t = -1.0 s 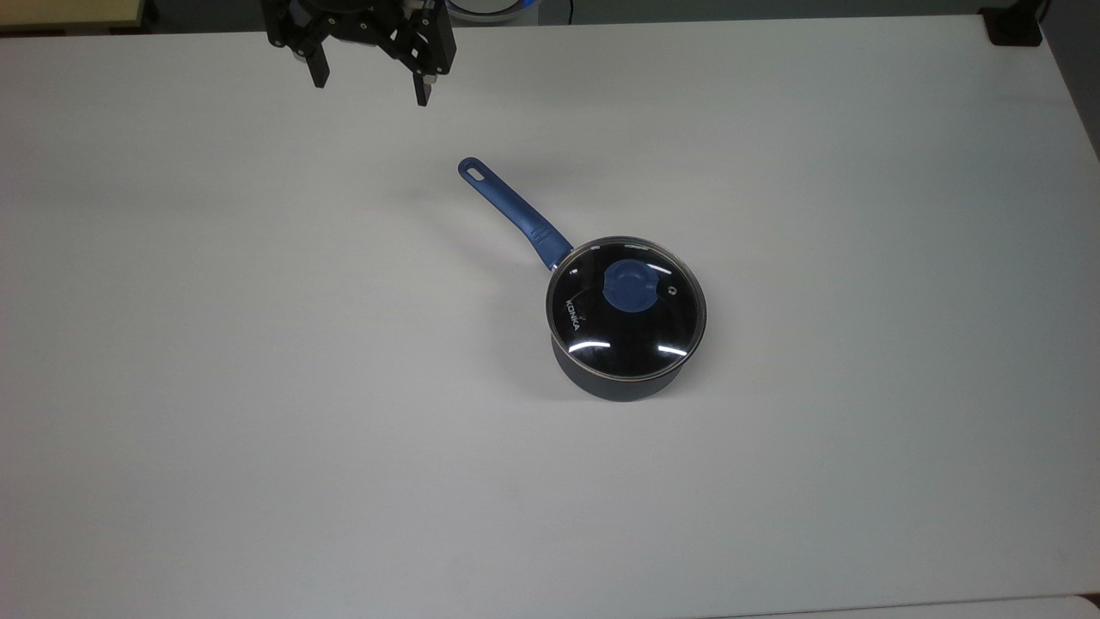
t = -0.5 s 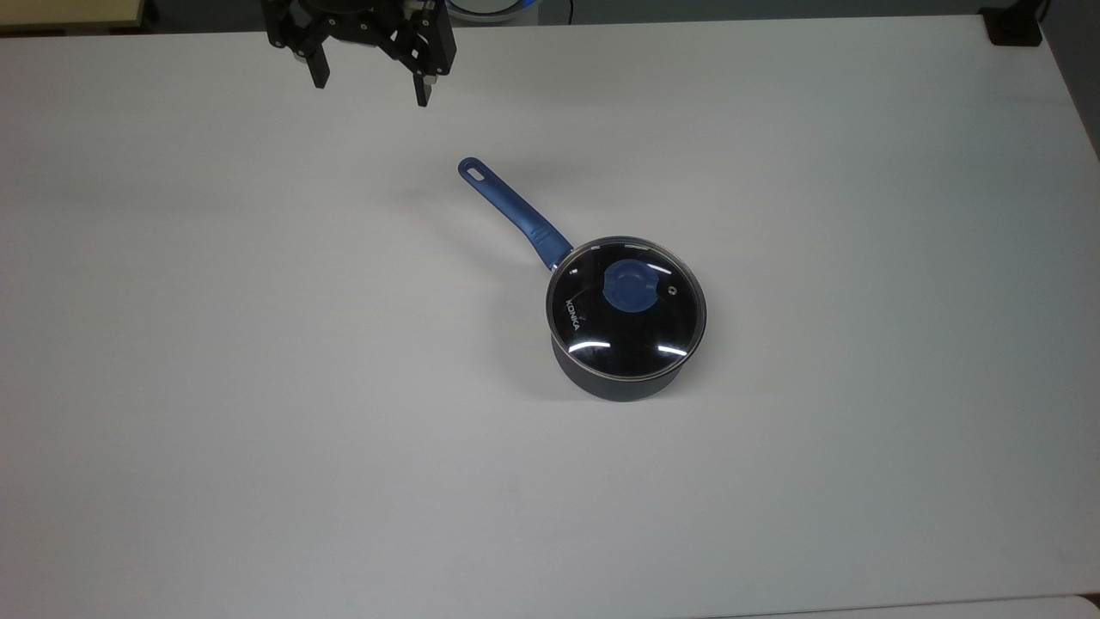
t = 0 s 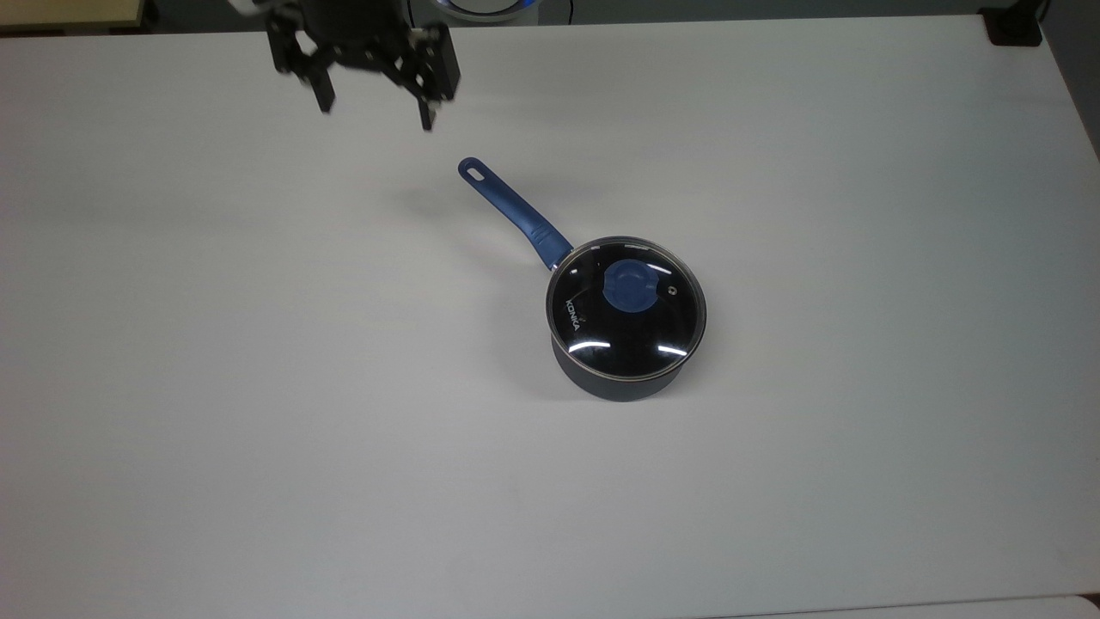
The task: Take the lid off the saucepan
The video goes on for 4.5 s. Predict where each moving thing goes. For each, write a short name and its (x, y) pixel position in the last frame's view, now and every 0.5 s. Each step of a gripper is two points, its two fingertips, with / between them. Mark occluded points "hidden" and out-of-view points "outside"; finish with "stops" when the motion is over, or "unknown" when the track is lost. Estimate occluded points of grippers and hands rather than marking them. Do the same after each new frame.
glass lid with blue knob: (626, 308) (626, 308) (626, 308) (624, 309) (579, 292) (383, 281) (316, 296) stops
gripper: (331, 107)/(422, 122) (487, 225)/(577, 232) (588, 285)/(671, 291) (603, 296)/(655, 299) (563, 275)/(617, 281) (351, 265)/(404, 274) (288, 279)/(334, 291) (287, 278)/(332, 291) (271, 255)/(343, 274) (303, 92)/(395, 105)

